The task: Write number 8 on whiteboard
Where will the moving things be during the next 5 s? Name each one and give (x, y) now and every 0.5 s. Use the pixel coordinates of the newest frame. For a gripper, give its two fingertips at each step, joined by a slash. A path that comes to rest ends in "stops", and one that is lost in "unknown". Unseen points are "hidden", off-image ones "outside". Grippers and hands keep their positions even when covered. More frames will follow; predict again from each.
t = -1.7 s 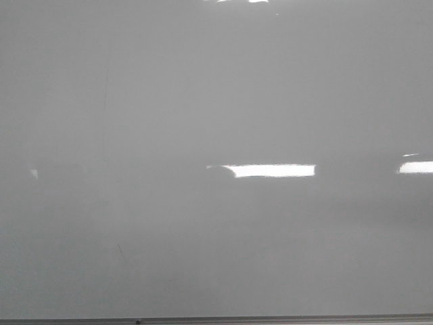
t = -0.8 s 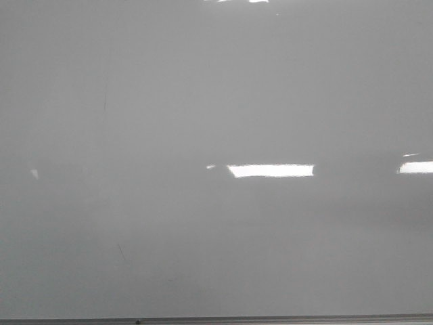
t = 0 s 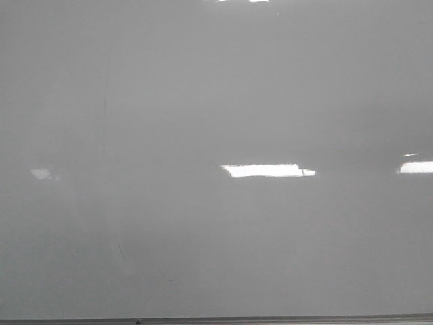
whiteboard marker with taped red piece: hidden hidden hidden hidden hidden hidden hidden hidden hidden (122, 39) (201, 89)
robot's left gripper: outside outside outside outside outside outside outside outside outside (137, 116)/(139, 121) (198, 169)/(196, 179)
robot's right gripper: outside outside outside outside outside outside outside outside outside outside (392, 100)/(388, 74)

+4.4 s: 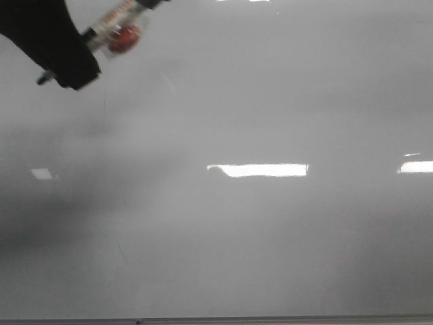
whiteboard marker with taped red piece: (106, 29) (185, 79) (240, 107) (257, 106) (275, 105) (351, 40) (317, 1) (277, 3) (268, 42) (269, 98) (289, 36)
robot's left gripper: (103, 88)/(107, 91) (193, 166)/(192, 175) (199, 170)/(197, 179) (199, 169)/(197, 179) (168, 100)/(172, 129) (60, 49)/(72, 65) (62, 46)/(76, 61) stops
robot's right gripper: outside (425, 90)/(428, 66) (272, 110)/(279, 86) (253, 104)/(257, 96) (272, 99)/(277, 92) (402, 22)/(418, 20) outside outside (313, 83)/(325, 79) (279, 119)/(291, 114) (287, 35)/(300, 32)

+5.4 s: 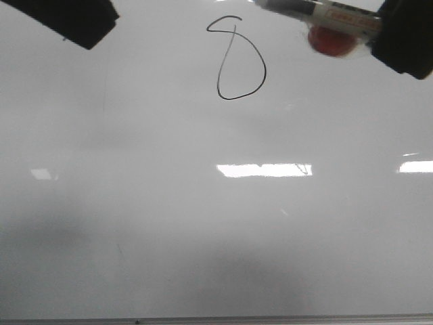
whiteboard marker with taped red piece: (336, 16) (350, 35) (355, 38) (362, 41) hidden hidden hidden hidden hidden hidden hidden
robot's left gripper: (122, 23)/(131, 41) (280, 34)/(310, 64) (328, 58)/(346, 72) (316, 65)/(325, 73) outside outside outside outside/(10, 107) outside outside outside
robot's right gripper: (381, 49)/(384, 41) (423, 75)/(412, 64) (424, 75)/(412, 65) outside/(430, 56) outside outside outside outside outside outside outside

